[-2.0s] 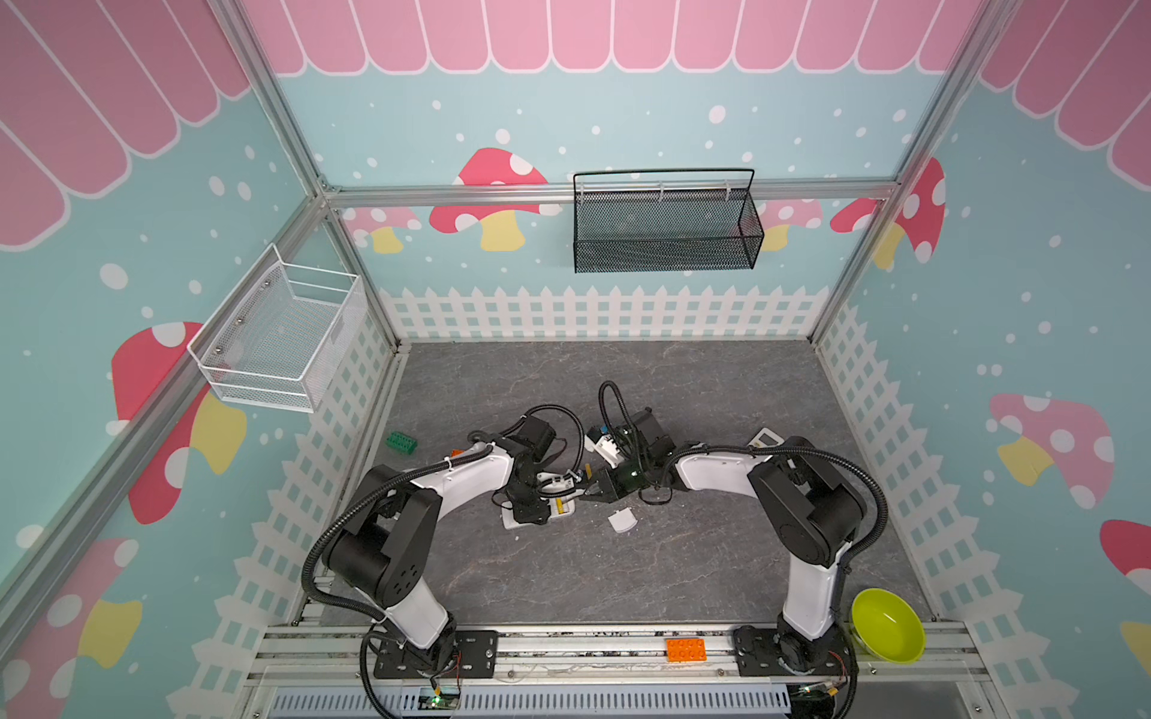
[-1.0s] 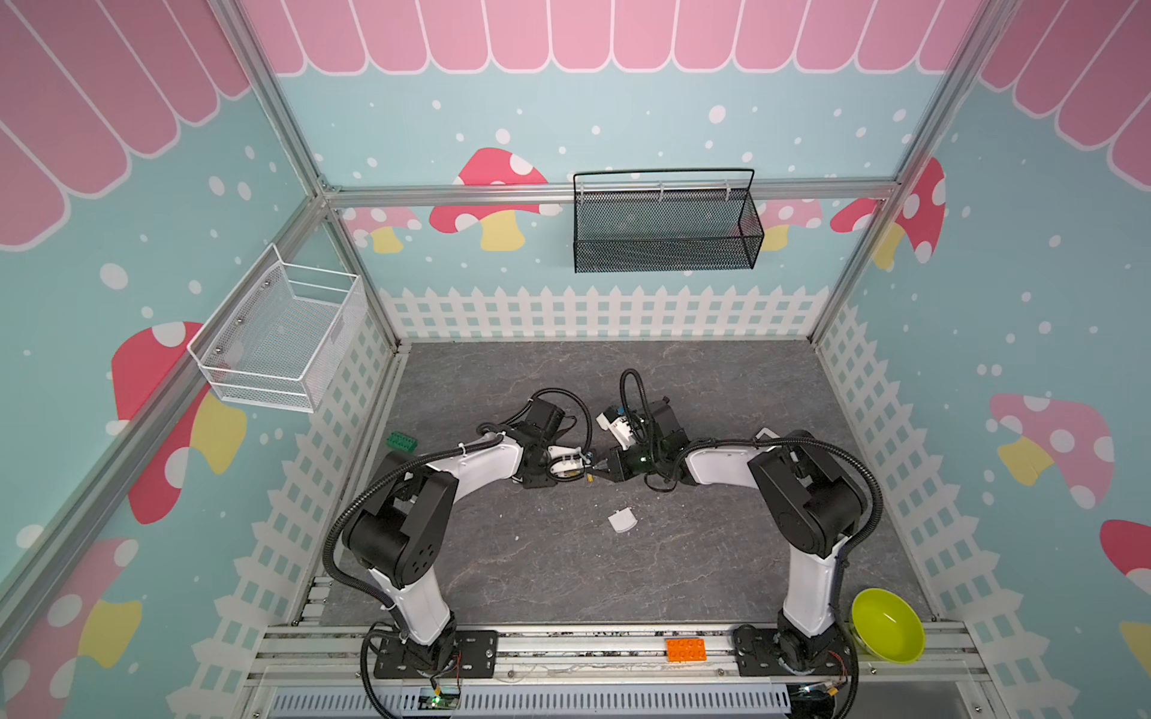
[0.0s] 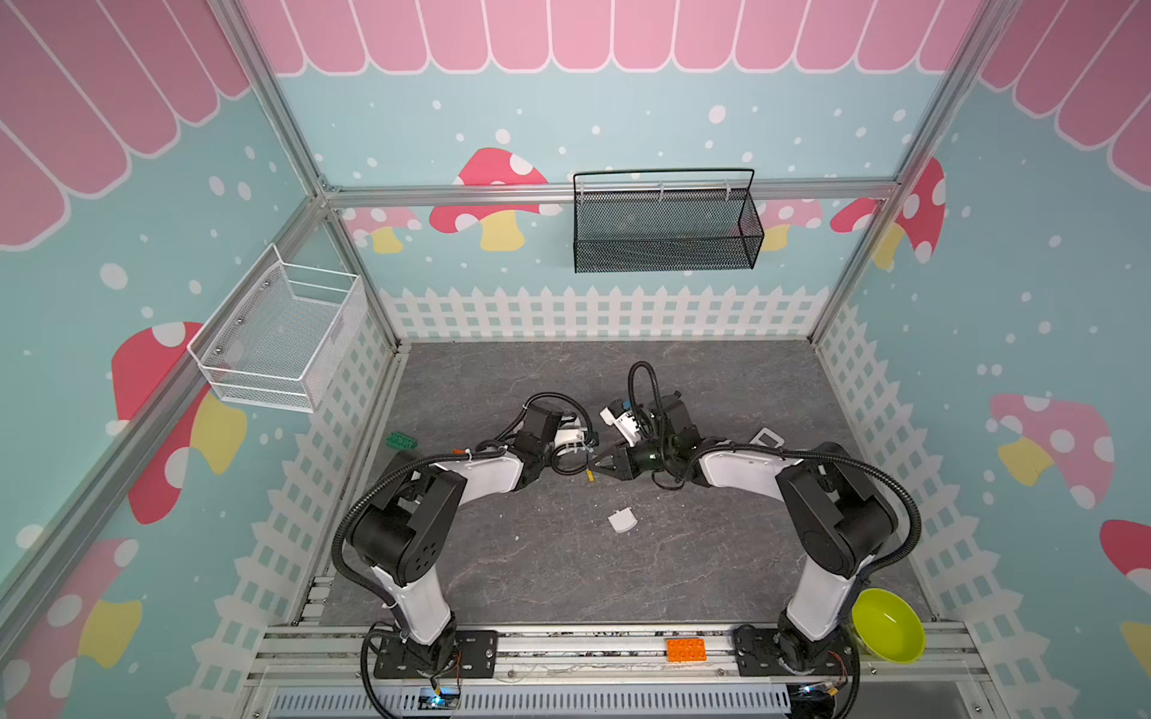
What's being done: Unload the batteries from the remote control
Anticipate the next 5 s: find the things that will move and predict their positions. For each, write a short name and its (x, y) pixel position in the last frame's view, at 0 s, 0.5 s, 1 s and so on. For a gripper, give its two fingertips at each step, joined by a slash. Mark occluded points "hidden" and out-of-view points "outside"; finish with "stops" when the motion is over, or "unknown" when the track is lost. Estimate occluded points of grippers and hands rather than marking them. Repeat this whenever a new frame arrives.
clear-handled screwdriver: (602, 467) (647, 453) (688, 487) (691, 493) stops
robot's left gripper: (549, 420)/(551, 440) (526, 385)/(539, 403) (494, 409)/(513, 413) (492, 406)/(513, 408) (485, 406)/(508, 408) (478, 409)/(512, 411) (489, 394)/(530, 401) (508, 411)/(547, 418) (505, 408)/(544, 412) (500, 407)/(539, 408) (496, 406)/(534, 406)
robot's right gripper: (590, 465)/(593, 464) (645, 440)/(649, 439) (685, 485)/(690, 485) (692, 487)/(698, 487) (684, 486)/(692, 487) (684, 485)/(693, 485) (693, 445)/(718, 448) (720, 446)/(759, 458) (747, 442)/(790, 463) (744, 450)/(783, 473) (741, 453)/(773, 470)

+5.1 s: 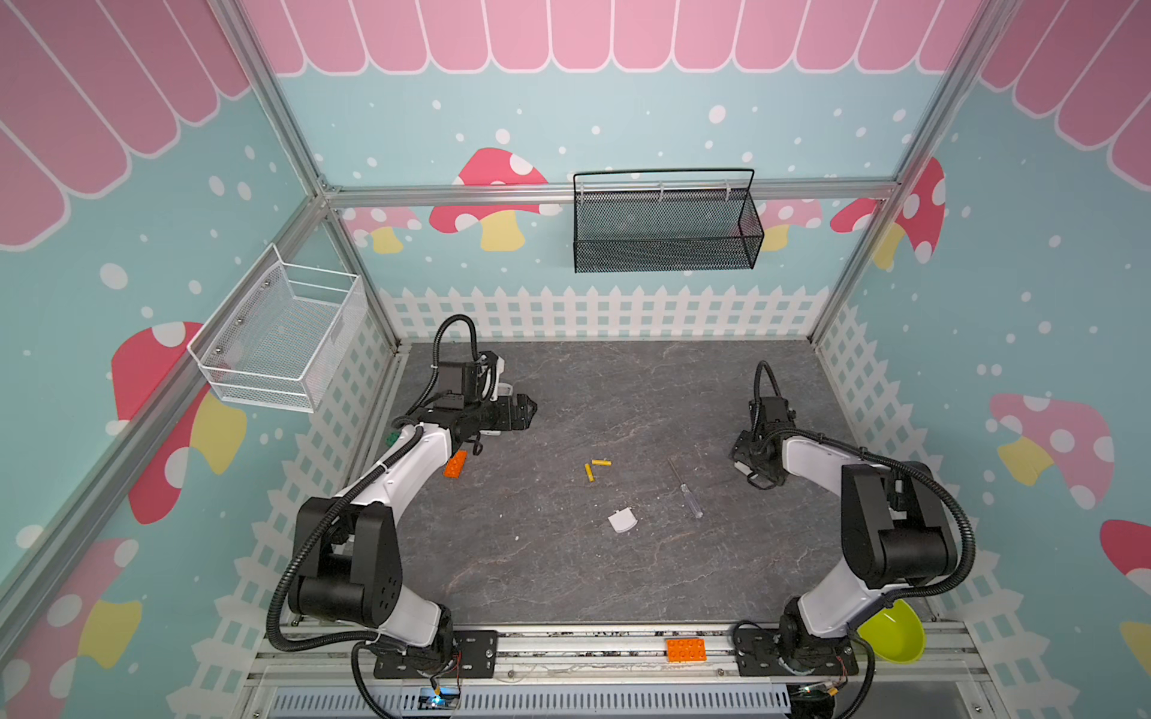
white remote control with display: (757, 451) (756, 448) (755, 437) (755, 423) (739, 409) (702, 420) (681, 436) (664, 451) (655, 464) stops
robot's left gripper: (496, 407)/(534, 406) (496, 407)/(534, 407) (492, 401)/(531, 405) (508, 344)/(547, 367) (587, 318)/(605, 373) (634, 350)/(622, 414) (647, 400)/(615, 449) (655, 422)/(622, 452) (651, 441)/(630, 458) (644, 449)/(635, 455) (640, 444)/(633, 450)
robot's right gripper: (741, 453)/(772, 470) (744, 451)/(767, 463) (740, 449)/(762, 459) (742, 434)/(767, 439) (726, 426)/(750, 418) (696, 441)/(710, 420) (677, 458)/(682, 432) (662, 474)/(662, 448) (656, 481)/(653, 456) (657, 484)/(653, 460) (662, 479)/(668, 436)

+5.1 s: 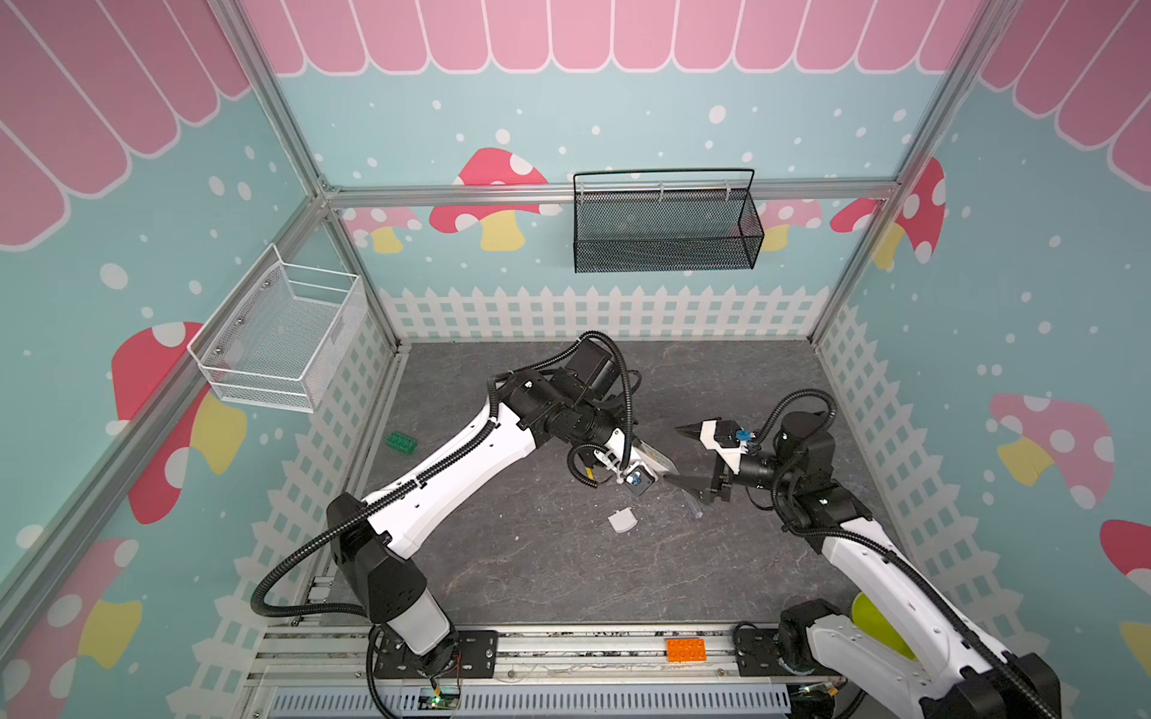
white remote control with display: (646, 458) (601, 436) (554, 415) (547, 438) (549, 447) (552, 435) (560, 431) (569, 432) stops
white battery cover: hidden hidden (575, 409) (567, 431) (568, 440) (572, 428) (580, 423) (588, 426) (590, 428) stops
robot's left gripper: (637, 443)/(630, 449) (599, 438)/(597, 446) (540, 417)/(545, 419) (541, 452)/(545, 452) (541, 452)/(545, 451) (545, 441)/(549, 439) (550, 439)/(553, 437) (561, 439)/(564, 437) stops
robot's right gripper: (664, 474)/(675, 430) (692, 439)/(731, 404) (700, 418)/(742, 402) (677, 434)/(711, 430) (650, 444)/(675, 444) (617, 435)/(631, 434) (595, 434)/(604, 434) (588, 428)/(594, 429) (592, 424)/(595, 425) (592, 427)/(595, 428) (592, 435)/(594, 435)

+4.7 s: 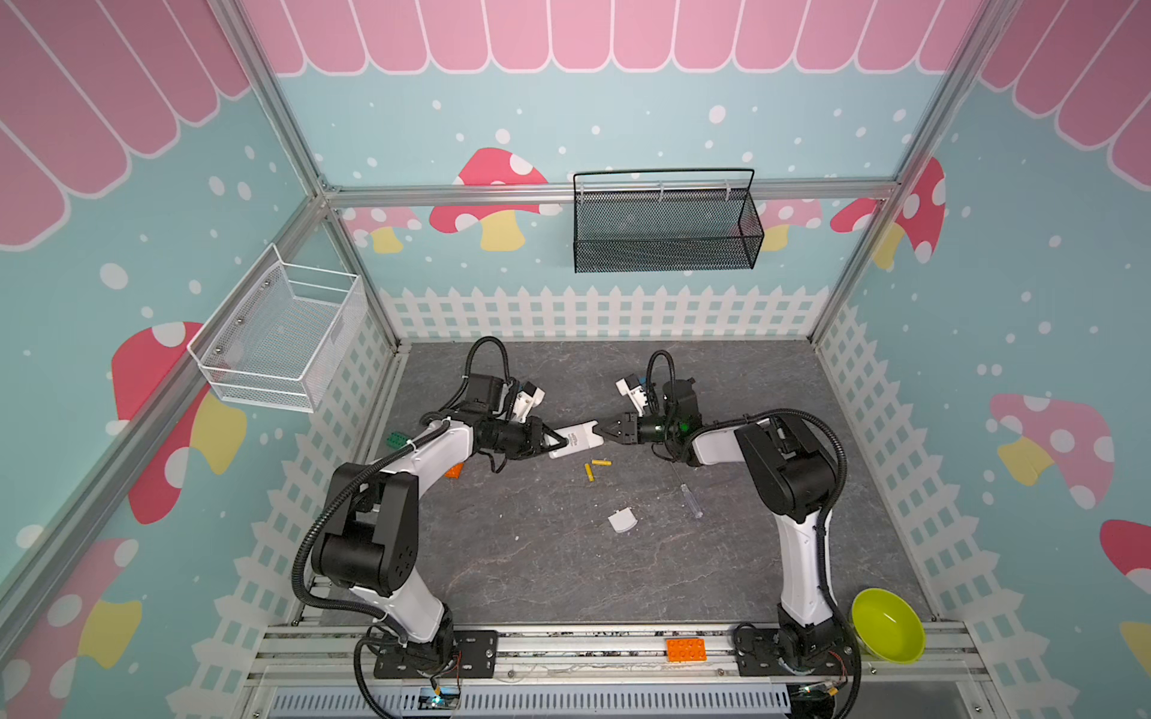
white remote control with display: (572, 439) (573, 440) (567, 439) (568, 448) (599, 475) (597, 491) stops
clear-handled screwdriver: (689, 496) (689, 496) (689, 496) (689, 496) (689, 496) (689, 496) (689, 496) (689, 496) (688, 490) (687, 483) (671, 450)
white battery cover: (592, 433) (599, 434) (621, 426) (662, 421) hidden hidden (710, 453) (710, 453) hidden hidden hidden
robot's left gripper: (560, 445)/(564, 444) (560, 445)/(564, 444) (559, 444)/(563, 443) (564, 448)/(568, 447) (592, 481)/(595, 480) (590, 495)/(595, 494) (578, 498)/(587, 496) (565, 503)/(584, 498) (549, 479)/(582, 480) (544, 450)/(580, 460) (539, 427)/(572, 434)
robot's right gripper: (593, 429)/(596, 429) (592, 437)/(593, 437) (617, 424)/(618, 425) (665, 430)/(668, 430) (699, 452)/(704, 452) (696, 453)/(708, 452) (695, 472)/(711, 470) (688, 495)/(706, 492) (684, 502)/(699, 498) (688, 501)/(694, 499) (680, 460)/(686, 457)

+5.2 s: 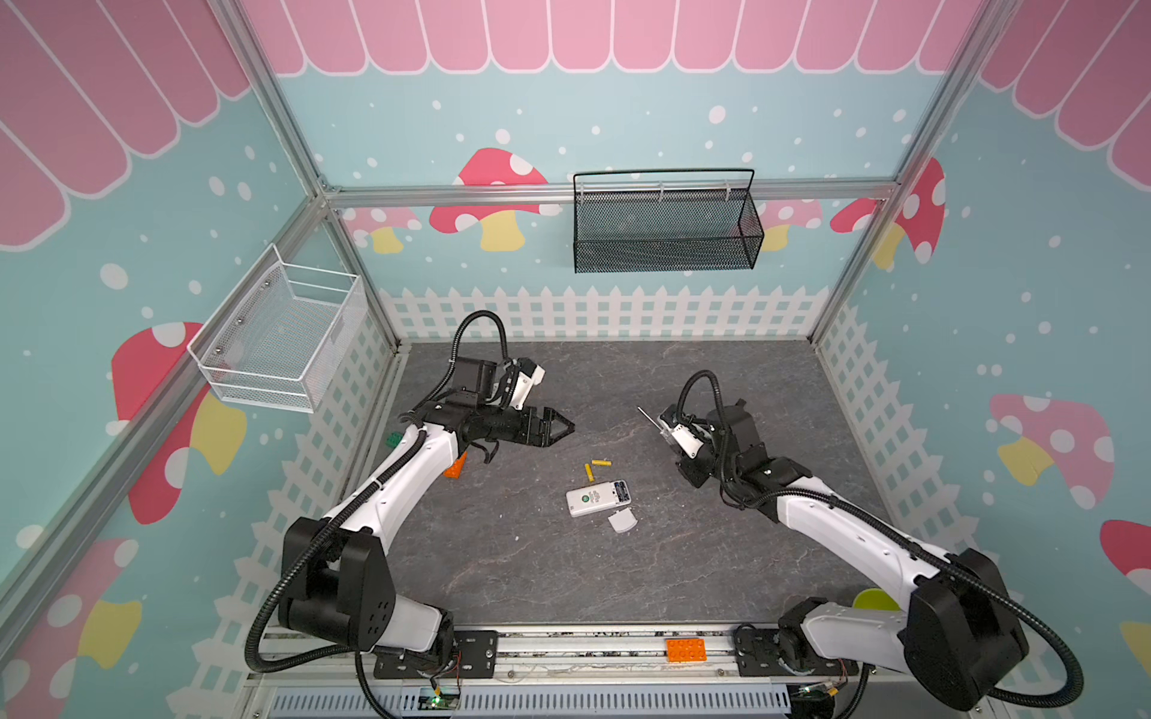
clear-handled screwdriver: (658, 426) (626, 442) (624, 449) (615, 445) (601, 433) (596, 431) (601, 431) (611, 434) (611, 436) (637, 434) (668, 435)
robot's left gripper: (543, 424)/(572, 428) (573, 432)/(592, 428) (598, 447)/(610, 446) (603, 450)/(604, 450) (579, 436)/(580, 436) (572, 434)/(572, 434) (575, 433)/(576, 433) (588, 435)/(589, 435) (587, 434)/(588, 435) (568, 420)/(583, 432) (582, 459)/(597, 498)
robot's right gripper: (673, 447)/(678, 441) (650, 450)/(652, 443) (637, 457)/(638, 449) (635, 457)/(637, 449) (639, 461)/(666, 423) (645, 429)/(672, 413) (615, 428)/(622, 421) (602, 436)/(603, 430) (601, 436)/(601, 434) (638, 427)/(639, 425) (667, 436)/(671, 432)

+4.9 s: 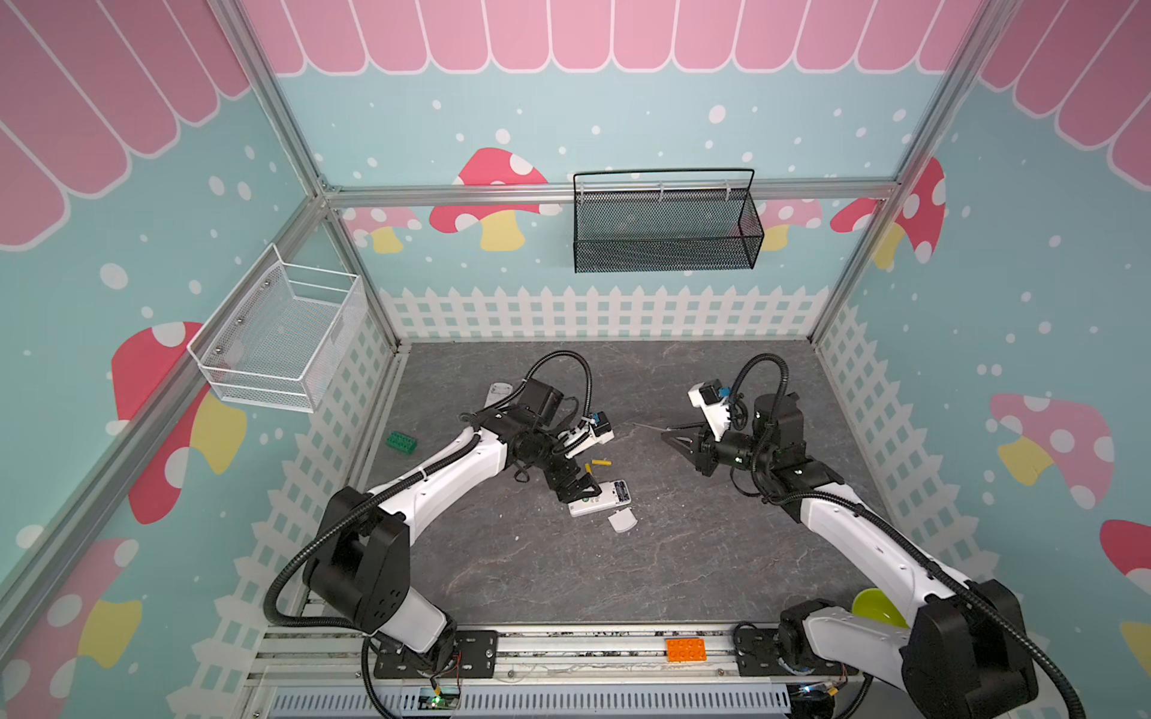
white remote control with display: (599, 498) (599, 498) (599, 498) (577, 508) (556, 518) (545, 523) stops
clear-handled screwdriver: (667, 431) (676, 455) (680, 462) (674, 469) (669, 476) (621, 512) (597, 518) stops
robot's left gripper: (581, 454)/(598, 491) (598, 476)/(607, 518) (602, 472)/(610, 507) (602, 489)/(604, 510) (561, 504)/(563, 526) (548, 507)/(551, 536) (554, 509)/(556, 538) (559, 508)/(561, 539) (561, 511)/(561, 535) (553, 510)/(552, 537) (554, 512)/(552, 535)
robot's right gripper: (663, 435)/(667, 431) (682, 461)/(686, 456) (685, 469)/(689, 463) (685, 469)/(689, 464) (669, 482)/(673, 476) (627, 523)/(627, 515) (597, 532)/(597, 524) (591, 527)/(592, 519) (596, 528)/(596, 520) stops

